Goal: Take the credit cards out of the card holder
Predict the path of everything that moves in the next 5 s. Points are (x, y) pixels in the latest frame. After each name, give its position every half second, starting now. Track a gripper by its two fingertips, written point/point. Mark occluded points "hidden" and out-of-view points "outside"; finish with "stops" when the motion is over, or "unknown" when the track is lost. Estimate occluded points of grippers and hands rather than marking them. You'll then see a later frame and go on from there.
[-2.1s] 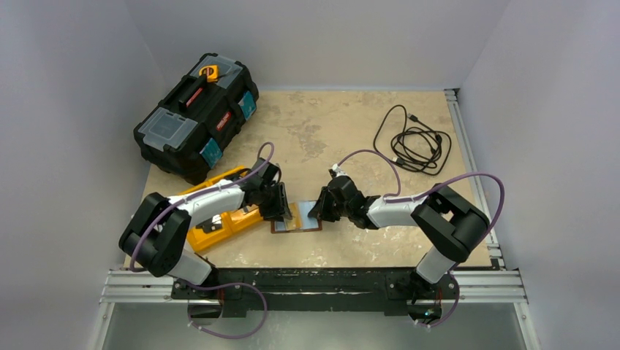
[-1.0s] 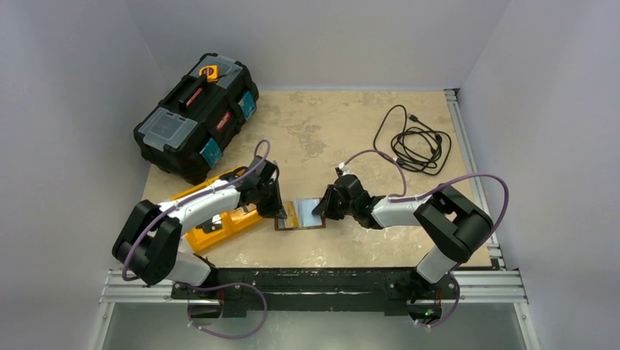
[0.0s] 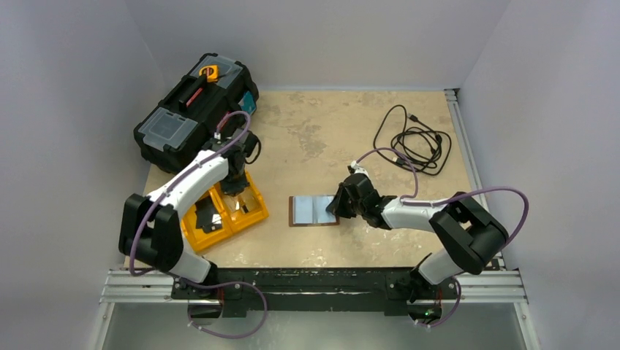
robot's left gripper: (234, 194)/(234, 194) (231, 193)/(244, 190) (244, 190)/(260, 187) (253, 198)/(269, 195) (254, 199)/(270, 197) (274, 212)/(288, 210) (293, 219)/(301, 217) (295, 222)/(300, 221) (295, 218)/(302, 218) (299, 221)/(304, 220) (298, 222)/(298, 222)
robot's right gripper: (328, 209)/(328, 209) (334, 210)/(336, 211) (312, 215)/(321, 214) (310, 211)/(324, 210) (308, 211)/(319, 210) (310, 219)/(312, 218) (308, 222)/(309, 222) (309, 222)/(309, 222) (309, 222)/(309, 222) (309, 222)/(309, 222) (309, 223)/(316, 222)

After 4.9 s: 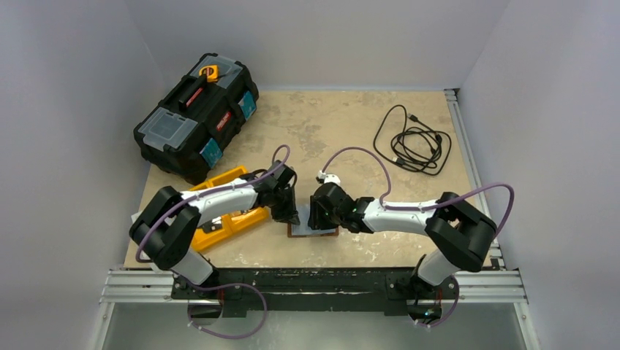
robot's left gripper: (299, 222)/(299, 222) (299, 224)/(299, 224) (313, 217)/(320, 215) (310, 217)/(324, 215) (286, 213)/(291, 212) (289, 220)/(289, 220) (290, 221)/(290, 221) (294, 220)/(294, 220) stops
robot's right gripper: (309, 223)/(316, 223) (312, 217)/(324, 215) (322, 211)/(335, 210) (324, 214)/(336, 213) (305, 217)/(314, 217) (298, 219)/(304, 218) (301, 222)/(307, 222) (302, 222)/(307, 222) (306, 226)/(308, 227) (309, 227)/(310, 228) (312, 225)/(313, 226)

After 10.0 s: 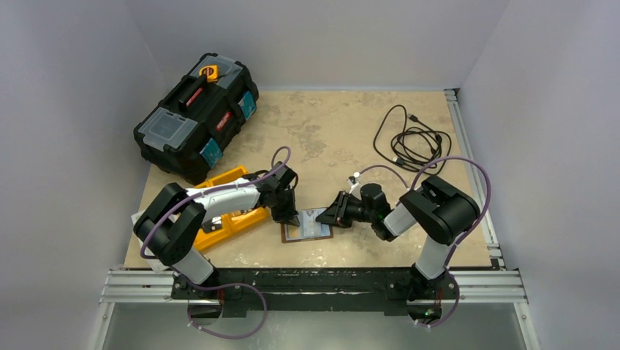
silver credit card: (311, 223) (318, 222) (329, 211) (317, 196) (304, 192) (300, 192) (256, 199) (198, 222) (172, 230) hidden hidden
robot's left gripper: (297, 224)/(297, 224) (297, 224)/(297, 224) (293, 223)/(294, 223) (277, 196)/(295, 195) (288, 200)/(299, 199) (299, 196)/(299, 196) (268, 195)/(268, 195) (192, 210)/(192, 210) (162, 210)/(162, 210) (159, 211)/(160, 211) (155, 212)/(166, 208)
robot's right gripper: (317, 219)/(319, 221) (325, 219)/(325, 219) (333, 207)/(333, 207) (323, 193)/(323, 193) (310, 188)/(310, 188) (305, 192)/(305, 192) (305, 189)/(316, 194) (310, 196)/(326, 199) (313, 204)/(330, 206) stops

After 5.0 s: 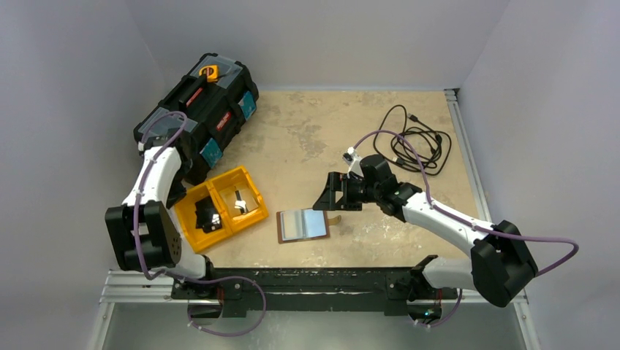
robot's left gripper: (155, 212)/(166, 208) (174, 208)/(195, 198) (231, 212)/(249, 206) (249, 217)/(264, 211) (257, 220)/(274, 214) (274, 221)/(284, 218) (288, 225)/(295, 223) (294, 227)/(294, 227) (311, 223)/(313, 223) (318, 226)/(324, 225) (289, 213)/(296, 212)
robot's right gripper: (314, 207)/(332, 207) (314, 207)/(333, 207) (291, 214)/(309, 212) (294, 219)/(305, 218) (295, 221)/(297, 221) (297, 222)/(297, 222) (297, 222)/(297, 222) (298, 219)/(303, 218) (319, 198)/(329, 199) (331, 202)/(342, 203) (312, 209)/(321, 209)

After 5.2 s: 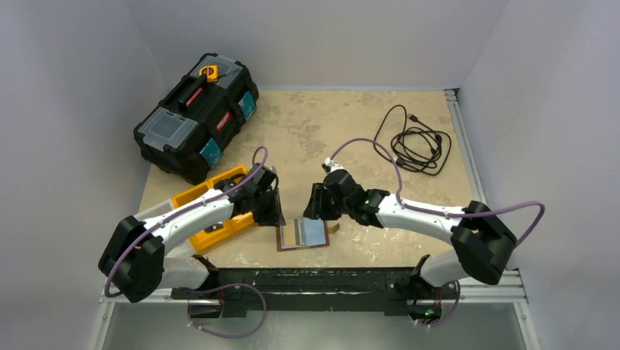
gold card with black stripe: (292, 233) (293, 233) (294, 233) (298, 233) (301, 234) (303, 233) (305, 232) (307, 231) stops
robot's left gripper: (281, 224)/(285, 223) (285, 226)/(285, 226) (286, 229)/(286, 229) (289, 229)/(289, 229) (293, 231)/(293, 231) stops
robot's right gripper: (304, 214)/(312, 214) (297, 222)/(303, 222) (296, 226)/(301, 226) (298, 227)/(304, 227) (299, 226)/(303, 227) (306, 226)/(312, 228) (312, 231)/(314, 232) (312, 232)/(312, 232) (317, 229)/(317, 230) (315, 230)/(316, 231) (320, 226)/(320, 226)

